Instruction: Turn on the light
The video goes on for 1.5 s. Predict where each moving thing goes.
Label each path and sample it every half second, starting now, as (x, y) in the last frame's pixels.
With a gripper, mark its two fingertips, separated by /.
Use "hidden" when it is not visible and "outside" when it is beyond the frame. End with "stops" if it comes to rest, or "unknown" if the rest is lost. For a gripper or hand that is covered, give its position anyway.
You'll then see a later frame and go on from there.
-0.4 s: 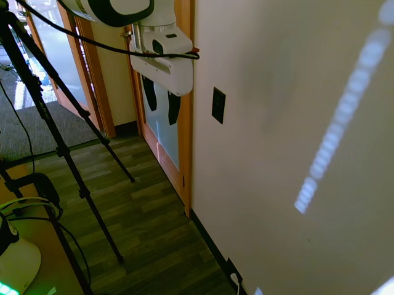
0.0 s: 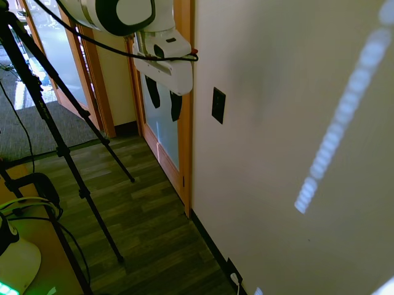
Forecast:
robot gripper: (157, 108)/(175, 120) (195, 109)/(206, 122) (209, 106)/(220, 117) (212, 109)/(219, 116)

